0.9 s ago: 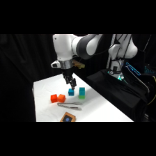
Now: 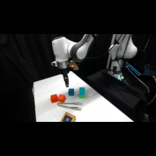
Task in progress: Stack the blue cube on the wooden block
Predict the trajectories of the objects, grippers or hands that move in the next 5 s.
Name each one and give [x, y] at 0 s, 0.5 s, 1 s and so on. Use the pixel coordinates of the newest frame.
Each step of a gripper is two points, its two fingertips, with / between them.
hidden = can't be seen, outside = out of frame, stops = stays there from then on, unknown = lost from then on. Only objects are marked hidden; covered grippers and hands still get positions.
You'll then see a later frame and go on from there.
blue cube: [71, 92] [71, 92] [71, 92] [71, 92] [71, 92] [71, 92] [71, 92] [72, 91] [72, 91] [72, 94] [69, 100]
gripper: [66, 81]/[67, 87] [69, 81]/[70, 87] [72, 84]/[72, 90] [74, 88]/[73, 93] [73, 90]/[73, 95] [72, 91]/[72, 94] [72, 90]/[72, 94] [72, 88]/[72, 92] [73, 89]/[74, 93] [72, 91]/[74, 96] [70, 97]/[72, 102]

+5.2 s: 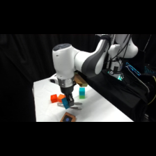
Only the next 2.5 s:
blue cube: [67, 103] [66, 109] [67, 113] [68, 117] [68, 117] [68, 118]
gripper: [68, 100]/[70, 105] [67, 106]/[69, 112] [67, 109]/[70, 115] [69, 113]/[71, 119] [68, 116]/[70, 122] [67, 112]/[71, 123]

